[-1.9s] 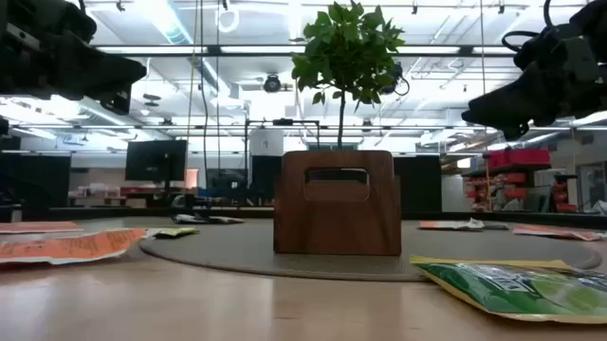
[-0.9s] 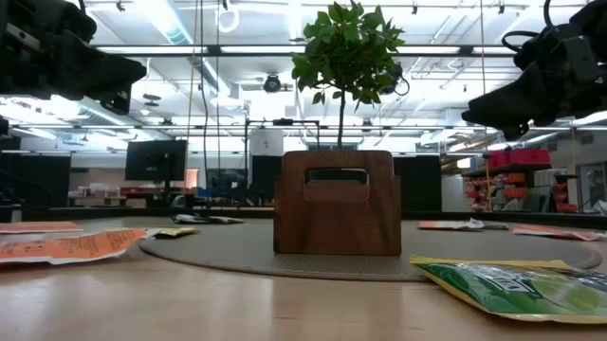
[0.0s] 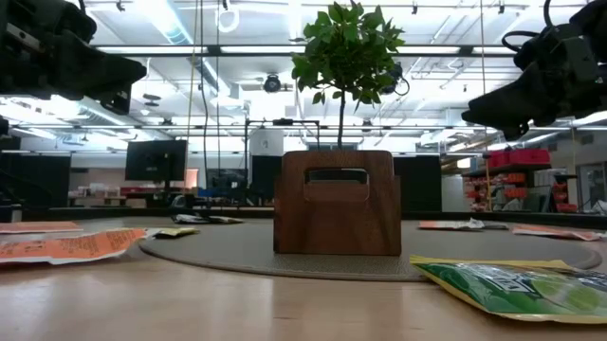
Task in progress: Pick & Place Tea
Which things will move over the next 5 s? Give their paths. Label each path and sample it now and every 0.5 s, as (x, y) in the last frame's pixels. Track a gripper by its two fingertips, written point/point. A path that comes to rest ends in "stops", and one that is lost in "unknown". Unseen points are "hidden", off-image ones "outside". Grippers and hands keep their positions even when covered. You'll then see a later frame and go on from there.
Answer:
robot's left gripper: (145, 74)/(140, 71) (145, 74)/(140, 71) (145, 74)/(140, 71) (145, 66)/(141, 62) (146, 64)/(141, 60) (146, 63)/(141, 58) (146, 67)/(142, 62) stops
robot's right gripper: (468, 107)/(461, 117) (468, 107)/(461, 117) (468, 109)/(460, 115) (462, 104)/(460, 121) (460, 101)/(458, 118) (463, 99)/(455, 111) (471, 173)/(456, 168) (490, 216)/(472, 207) (488, 219)/(472, 208) (483, 222)/(479, 218) (475, 221)/(481, 223)

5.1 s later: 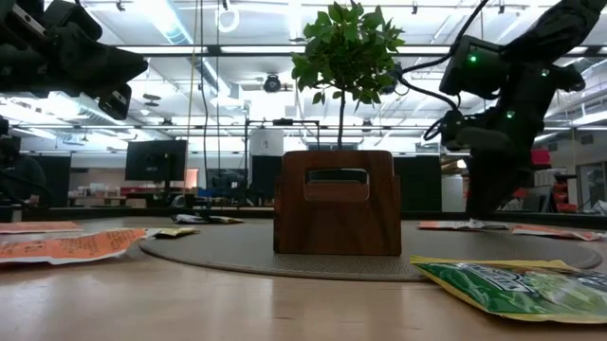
white and orange tea packet: (451, 224) (451, 224) (450, 224) (449, 224) (436, 205) (415, 173) (394, 142) (375, 111) (366, 92) (366, 92) (365, 87)
robot's left gripper: (146, 68)/(142, 64) (146, 68)/(142, 64) (146, 69)/(142, 64) (146, 70)/(142, 65) (148, 62)/(144, 57) (154, 53)/(150, 48) (179, 75)/(174, 61) (232, 70)/(229, 51) (303, 73)/(304, 54) (340, 75)/(340, 53) (347, 84)/(347, 68)
robot's right gripper: (468, 216)/(476, 220) (464, 215)/(476, 221) (472, 220)/(483, 225) (466, 228)/(469, 229) (457, 208)/(457, 208) (429, 157)/(429, 157) (404, 123)/(404, 123) (385, 93)/(385, 93) (382, 77)/(382, 77) stops

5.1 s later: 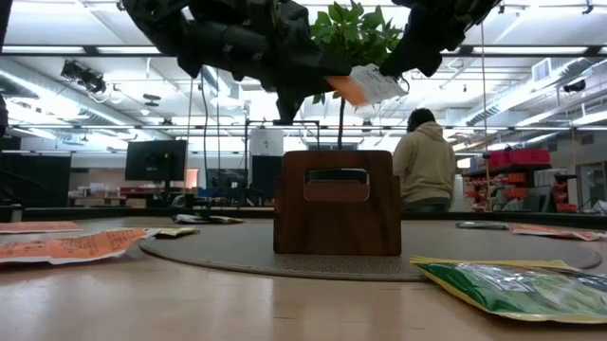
white and orange tea packet: (365, 85) (358, 99) (360, 91) (361, 83) (364, 79) (371, 94) (371, 110) (361, 133) (363, 163) (360, 170) (353, 179)
robot's left gripper: (347, 81)/(347, 71) (339, 95)/(339, 94) (341, 68)/(341, 67) (344, 68)/(343, 67) (344, 69)/(343, 67) (323, 108)/(323, 104) (275, 110)/(277, 112) (265, 118)/(267, 122) (259, 120)/(261, 125) stops
robot's right gripper: (381, 73)/(381, 73) (391, 62)/(388, 68) (390, 37)/(382, 60) (384, 50)/(377, 71) (376, 75)/(376, 76) (391, 93)/(391, 94) (387, 92)/(387, 92) (374, 122)/(374, 122) (371, 147)/(371, 147) (374, 158)/(374, 158) (364, 162)/(366, 163)

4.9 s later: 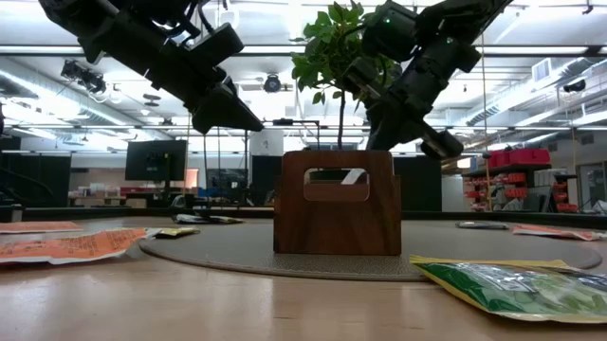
orange tea packet: (68, 246) (68, 246) (68, 246) (68, 246) (68, 246) (68, 246) (68, 246) (68, 246) (69, 246) (79, 240) (89, 234)
robot's left gripper: (258, 122)/(260, 126) (257, 124)/(259, 129) (266, 128)/(267, 129) (211, 154)/(201, 147) (172, 140)/(154, 129) (182, 142)/(166, 132) (168, 153)/(150, 144) (173, 198)/(149, 196) (180, 219)/(130, 226) (163, 236)/(130, 243) (153, 238)/(152, 238)
robot's right gripper: (364, 162)/(365, 163) (358, 155)/(372, 168) (357, 89)/(369, 106) (371, 71)/(373, 81) (368, 74)/(368, 80) (363, 81)/(372, 83) (372, 78)/(369, 84) (388, 85)/(384, 96) (393, 99)/(388, 110) stops

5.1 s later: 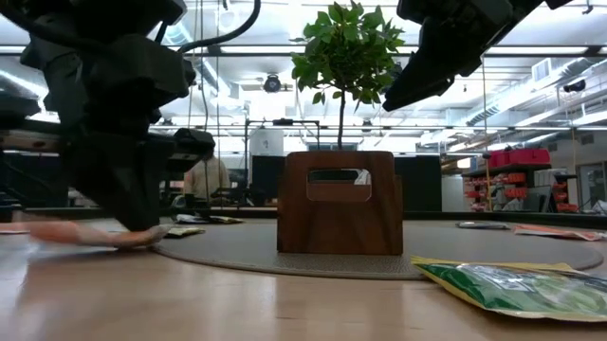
orange tea packet: (91, 233) (149, 191) (216, 144) (248, 118) (260, 106) (268, 117) (286, 126) (325, 119) (338, 125) (343, 148) (352, 168)
robot's left gripper: (155, 234)/(154, 234) (180, 175)/(180, 175) (233, 125)/(233, 125) (263, 94)/(263, 94) (264, 95)/(264, 95) (264, 95)/(264, 95) (265, 96)/(263, 97) (253, 72)/(252, 71) (224, 72)/(224, 71) (216, 87)/(216, 87) (216, 84)/(216, 84)
robot's right gripper: (388, 99)/(385, 108) (367, 70)/(368, 87) (336, 48)/(338, 76) (304, 43)/(307, 72) (270, 68)/(278, 92) (277, 90)/(283, 103) (287, 102)/(287, 102) (333, 84)/(333, 84) (347, 95)/(347, 95) (348, 127)/(348, 127) (354, 144)/(354, 144)

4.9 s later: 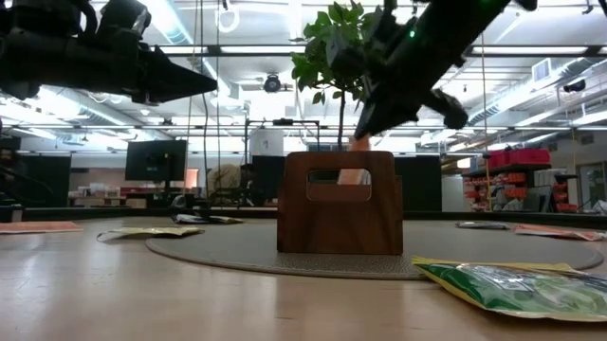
orange tea packet: (353, 166) (351, 176) (351, 184) stops
robot's right gripper: (356, 137)/(356, 137) (354, 148)/(354, 148) (351, 150)/(357, 152) (342, 137)/(357, 140) (381, 101)/(389, 102) (425, 64)/(425, 65) (447, 36)/(446, 38) (440, 63)/(440, 65) (492, 107)/(490, 114) outside outside

